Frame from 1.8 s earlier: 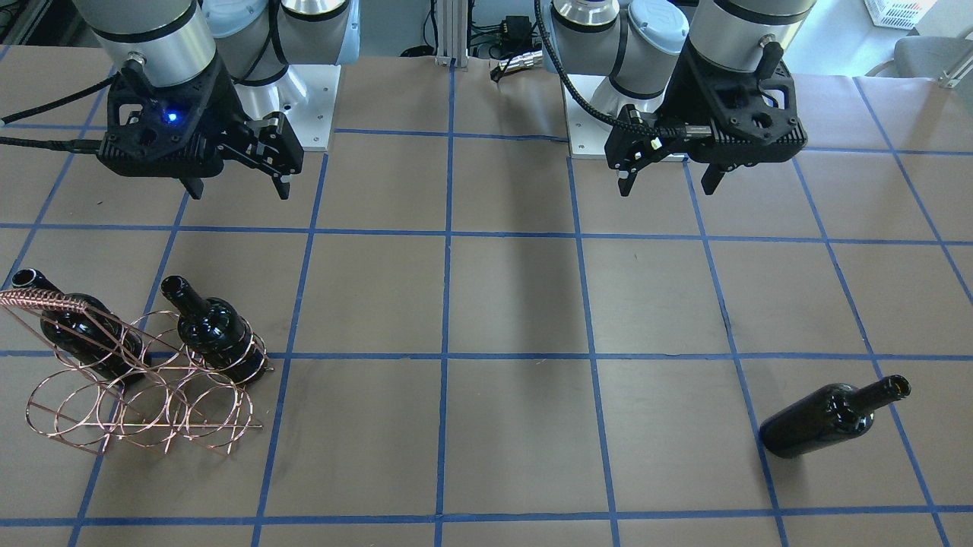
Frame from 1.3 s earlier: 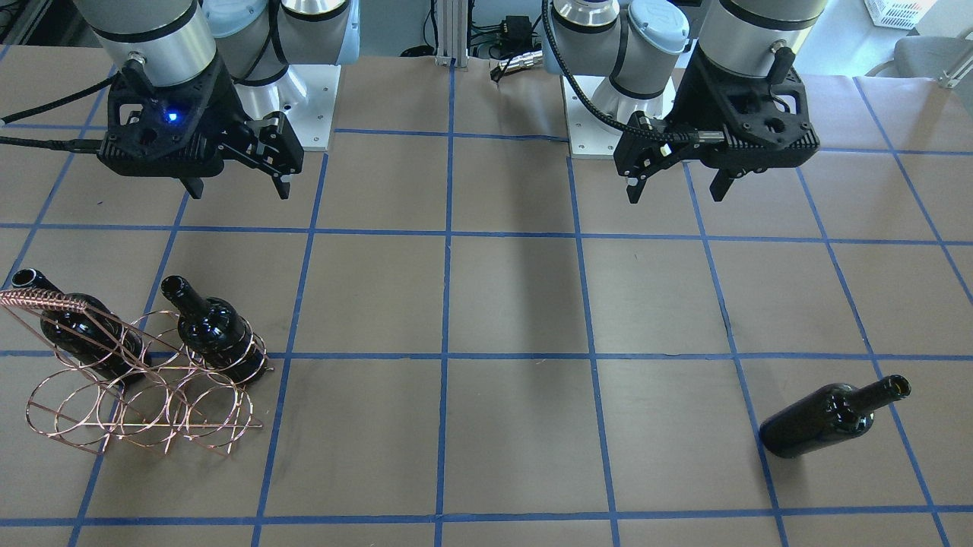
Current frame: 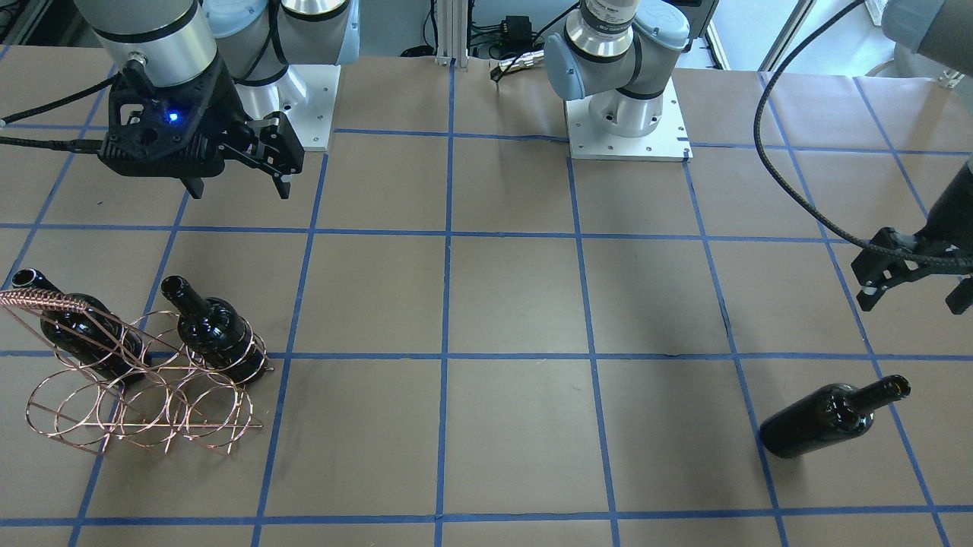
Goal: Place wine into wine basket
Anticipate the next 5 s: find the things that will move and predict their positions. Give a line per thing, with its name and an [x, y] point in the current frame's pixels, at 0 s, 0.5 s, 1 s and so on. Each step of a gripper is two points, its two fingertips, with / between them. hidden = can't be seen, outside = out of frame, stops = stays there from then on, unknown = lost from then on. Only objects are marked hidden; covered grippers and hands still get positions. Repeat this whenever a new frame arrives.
dark glass wine bottle: [829, 418] [829, 418] [829, 418] [829, 418] [829, 418] [829, 418] [828, 416] [826, 410] [824, 405] [721, 327] [616, 257]
robot's left gripper: [948, 311]/[865, 308] [948, 369]/[874, 362] [925, 387]/[860, 381] [908, 390]/[846, 386] [899, 393]/[846, 391] [899, 398]/[854, 396] [895, 400]/[856, 398] [888, 400]/[861, 399] [885, 388]/[860, 387] [799, 303]/[775, 304] [635, 218]/[612, 224]

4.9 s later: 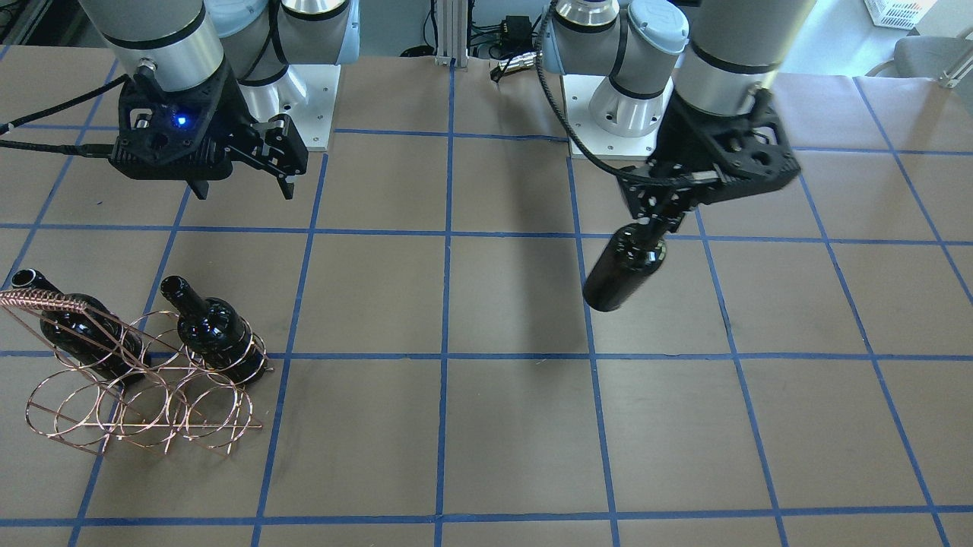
dark glass wine bottle: [631, 258] [564, 253] [496, 247] [478, 255] [474, 268] stops
robot's left gripper: [670, 231]/[646, 236] [550, 197]/[529, 205] [506, 204]/[485, 213] [492, 226]/[471, 235] [490, 235]/[469, 243] [490, 242]/[470, 251] [490, 245]/[469, 253] [491, 245]/[470, 254] [491, 244]/[471, 253] [497, 239]/[465, 254] [515, 231]/[457, 255]

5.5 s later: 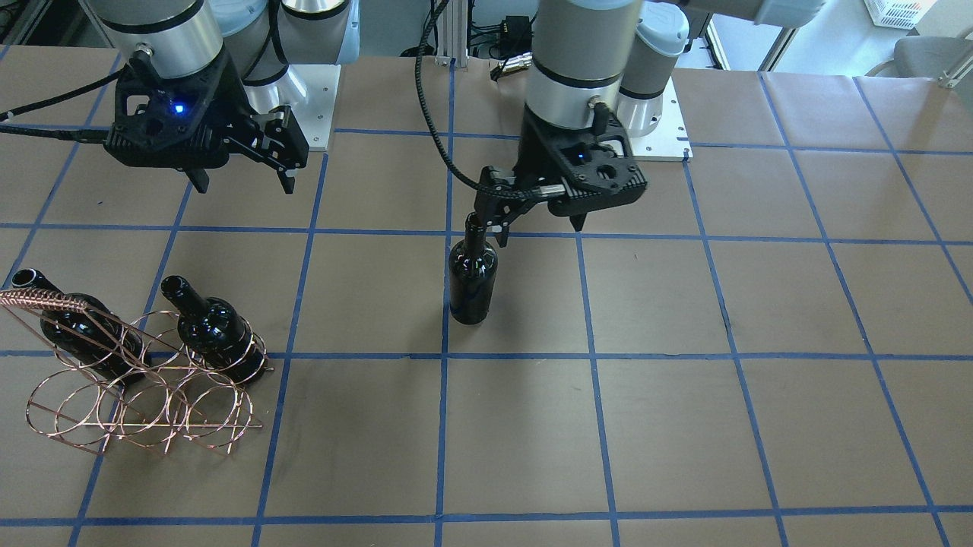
dark glass wine bottle: [473, 275] [473, 275] [473, 275] [473, 275] [473, 275] [473, 275] [473, 275] [473, 275] [466, 274] [419, 266] [372, 258]
robot's left gripper: [575, 227]/[506, 240] [669, 201]/[592, 201] [701, 188]/[623, 185] stops
robot's right gripper: [288, 188]/[208, 187] [310, 182]/[229, 183] [423, 185]/[348, 187] [505, 197]/[435, 201] [506, 221]/[441, 224] [501, 228]/[447, 230] [497, 234]/[452, 236] [490, 238]/[461, 240] [487, 240]/[465, 241] [471, 246]/[448, 248] [403, 232]/[378, 233]

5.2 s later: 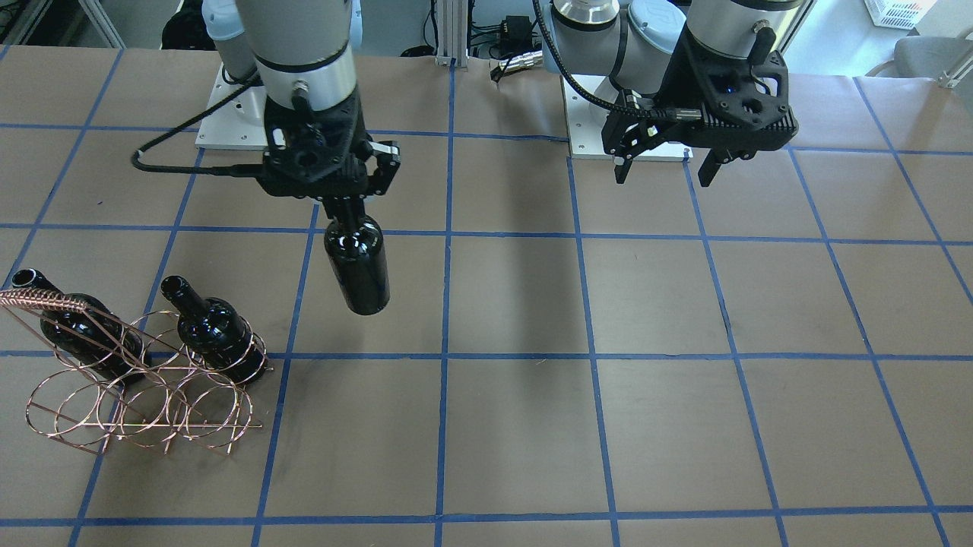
dark glass wine bottle: [356, 255] [264, 229] [175, 205] [136, 242] [101, 277] [111, 305] [115, 309] [119, 313] [123, 316] [128, 319] [132, 325]
robot's right gripper: [363, 211]/[337, 212] [257, 161]/[229, 161] [158, 153]/[127, 156] [80, 180]/[46, 184] [67, 238]/[33, 243] [72, 258]/[39, 264] [77, 264]/[44, 270] [83, 274]/[51, 280] [88, 279]/[56, 285] [94, 284]/[64, 291] [101, 295]/[71, 302]

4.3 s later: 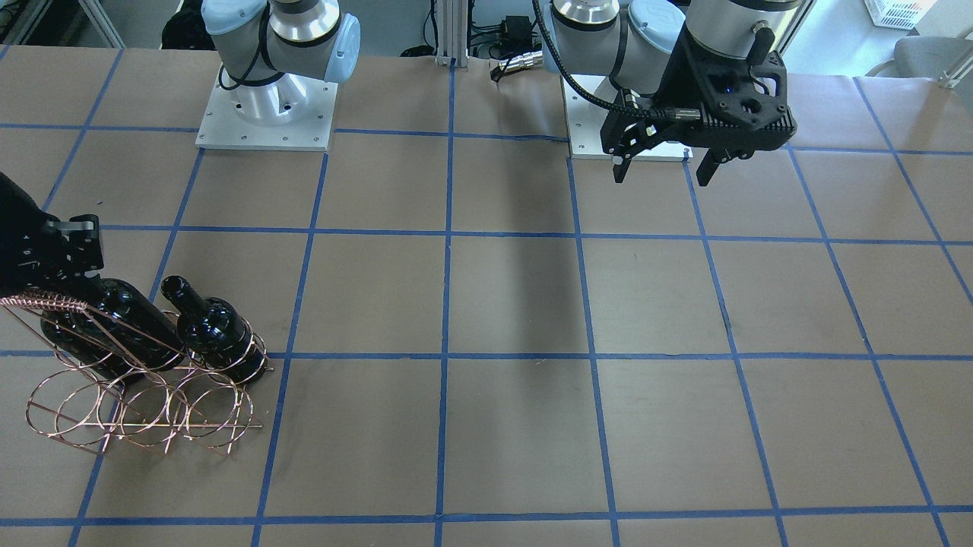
dark glass wine bottle: [126, 318] [131, 323] [134, 326] [138, 328] [143, 329] stops
robot's right gripper: [92, 283]/[61, 289] [100, 291]/[70, 298] [106, 297]/[77, 304] [114, 297]/[86, 303] [123, 295]/[95, 302] [127, 293]/[99, 300] [134, 276]/[71, 290] [125, 198]/[33, 208] [200, 163]/[110, 166] [261, 156]/[174, 159] [265, 157]/[178, 161]

